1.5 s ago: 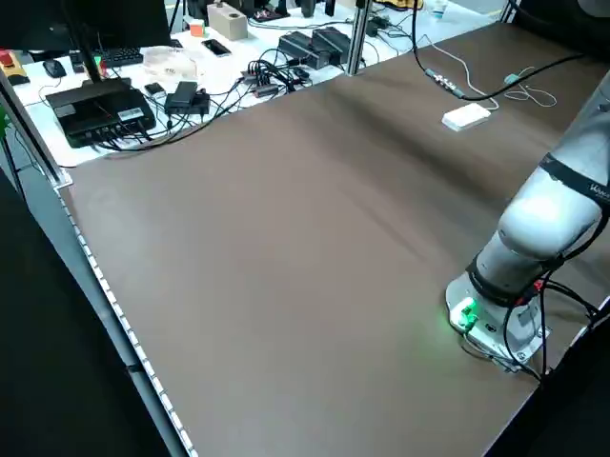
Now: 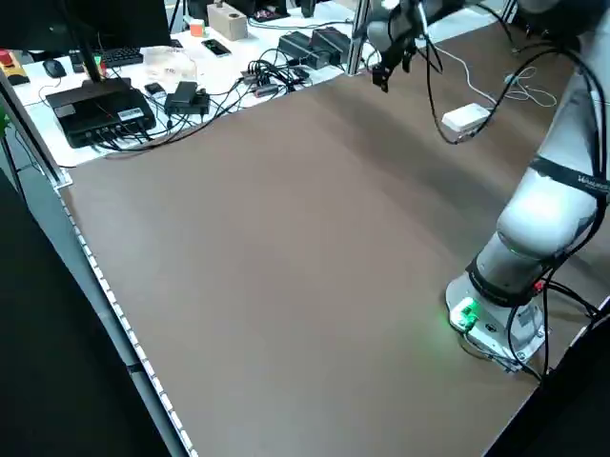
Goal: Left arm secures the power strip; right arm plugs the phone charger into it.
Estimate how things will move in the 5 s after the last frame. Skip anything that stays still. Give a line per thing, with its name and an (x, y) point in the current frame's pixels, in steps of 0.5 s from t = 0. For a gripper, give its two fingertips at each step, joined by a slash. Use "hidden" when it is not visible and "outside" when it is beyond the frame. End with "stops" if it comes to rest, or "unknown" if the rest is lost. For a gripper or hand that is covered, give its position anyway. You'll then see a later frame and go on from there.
left gripper: (386, 91)/(407, 72) (407, 103)/(420, 84) (428, 114)/(433, 95) (439, 118)/(439, 100) (450, 122)/(445, 104) (458, 125)/(449, 108) (459, 127)/(450, 110) (459, 128)/(451, 111) (460, 129)/(451, 113) stops
right gripper: outside outside (506, 47)/(525, 58) (505, 55)/(523, 67) (503, 64)/(521, 76) (502, 70)/(519, 82) (503, 73)/(519, 83) stops

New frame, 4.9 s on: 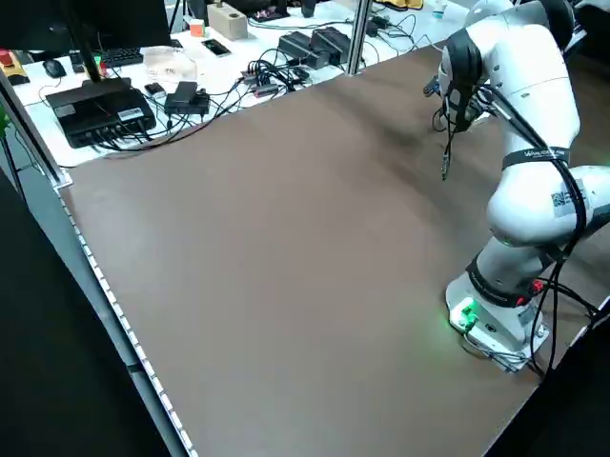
right gripper: (506, 76)/(516, 83) (501, 74)/(510, 80) (495, 74)/(504, 81) (488, 78)/(497, 85) (481, 83)/(491, 90) (476, 90)/(486, 96) (475, 93)/(484, 99) (474, 96)/(483, 102) stops

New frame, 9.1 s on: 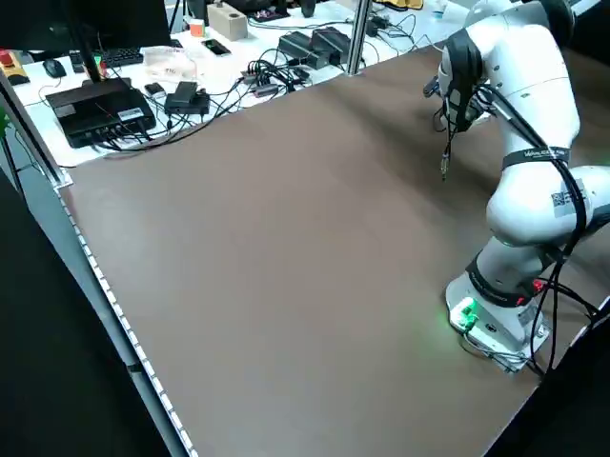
left gripper: (462, 130)/(453, 116) (462, 130)/(453, 116) (462, 131)/(453, 116) (463, 131)/(451, 114) (459, 125)/(446, 108) (451, 112)/(437, 98) (430, 95)/(418, 82) (401, 77)/(392, 62) (373, 60)/(366, 45) (358, 51)/(351, 36) outside
right gripper: (471, 105)/(480, 111) (469, 103)/(482, 112) (468, 101)/(484, 112) (470, 94)/(486, 106) (474, 82)/(491, 93) (481, 63)/(498, 75) outside outside outside outside outside

